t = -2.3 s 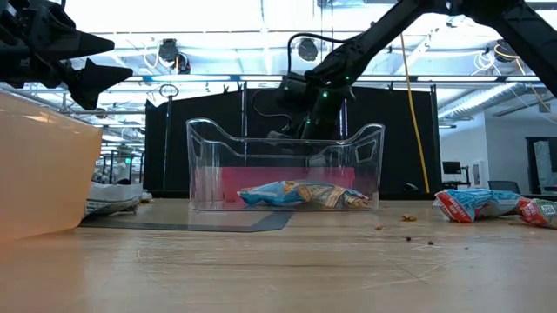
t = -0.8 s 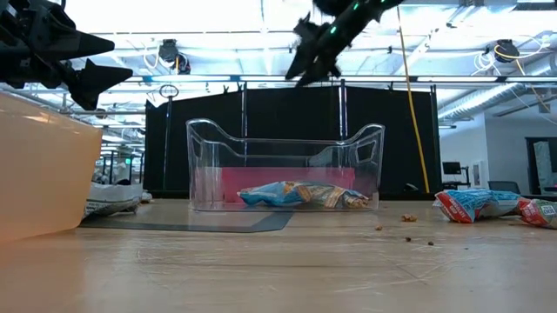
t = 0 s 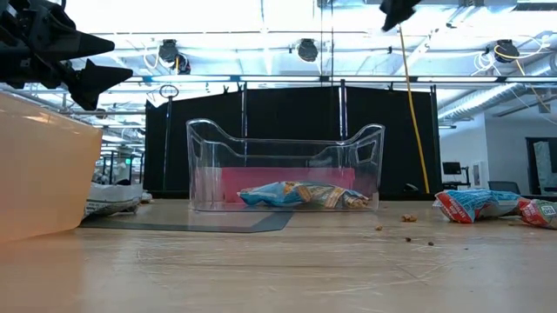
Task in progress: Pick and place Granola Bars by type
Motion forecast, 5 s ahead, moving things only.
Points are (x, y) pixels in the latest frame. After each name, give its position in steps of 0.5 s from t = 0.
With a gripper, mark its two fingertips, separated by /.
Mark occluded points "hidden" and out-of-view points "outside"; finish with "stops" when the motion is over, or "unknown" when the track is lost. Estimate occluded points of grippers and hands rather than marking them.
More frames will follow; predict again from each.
blue and red granola bar: (483, 205) (483, 205) (483, 205) (483, 205) (483, 205) (483, 205) (482, 204) (478, 203) (460, 159) hidden hidden
robot's right gripper: (402, 5)/(388, 21) (468, 29)/(436, 47) (493, 93)/(445, 109) (522, 147)/(465, 156) (542, 178)/(478, 185) (534, 185)/(478, 190) (514, 193)/(486, 196) (501, 194)/(498, 194) (491, 160)/(490, 161) (397, 17)/(396, 18) outside

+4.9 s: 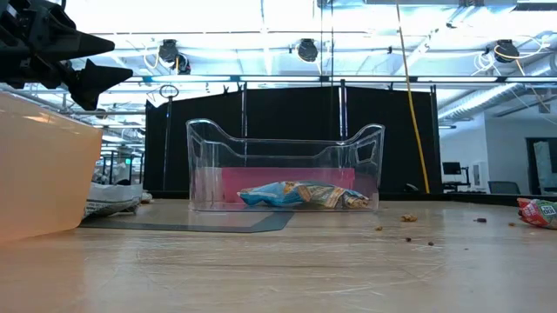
robot's left gripper: (132, 72)/(113, 46) (132, 72)/(113, 46) (132, 72)/(113, 45) (132, 71)/(112, 45) (129, 10)/outside outside outside outside outside outside outside

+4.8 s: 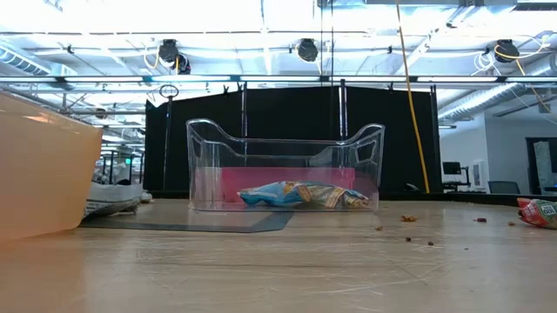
blue and red granola bar: hidden hidden hidden hidden hidden hidden hidden (4, 26) (5, 97) hidden hidden
robot's left gripper: outside outside outside outside outside outside outside outside outside outside outside/(36, 164)

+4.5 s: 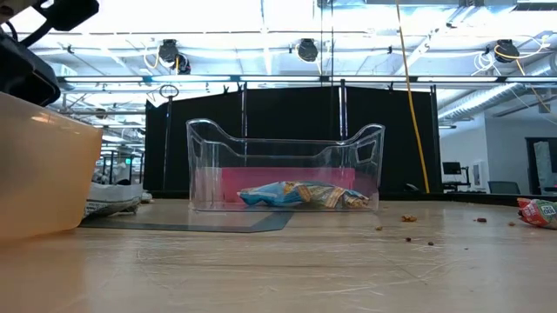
orange plastic bin: (42, 167) (47, 167) (52, 167) stops
robot's left gripper: outside outside/(36, 164) (4, 195)/(83, 134) (50, 122)/(109, 60) (155, 30)/outside outside outside outside outside outside outside
robot's right gripper: outside outside outside outside outside outside outside outside outside outside (506, 11)/(492, 37)

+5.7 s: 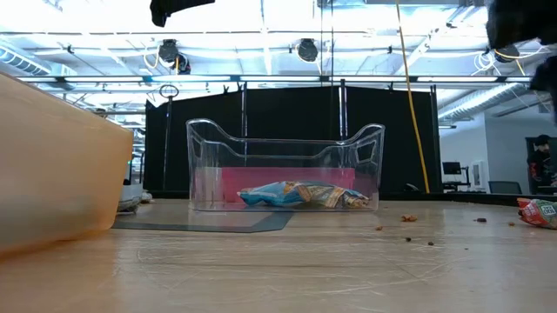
red granola bar with green label: (545, 214) (545, 214) (545, 214) (542, 187) (539, 153) (483, 61) hidden hidden hidden hidden hidden
robot's right gripper: outside outside outside outside outside (504, 46)/(504, 46) outside outside outside outside outside

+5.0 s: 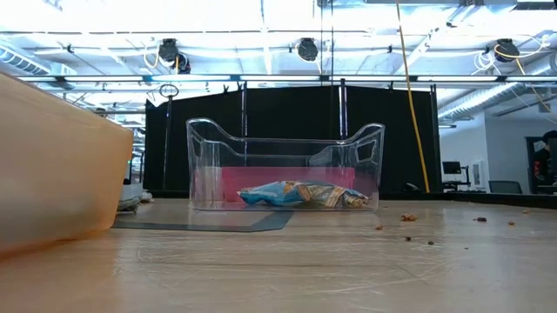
red granola bar with green label: hidden hidden hidden hidden hidden hidden hidden (120, 2) (42, 11) hidden hidden

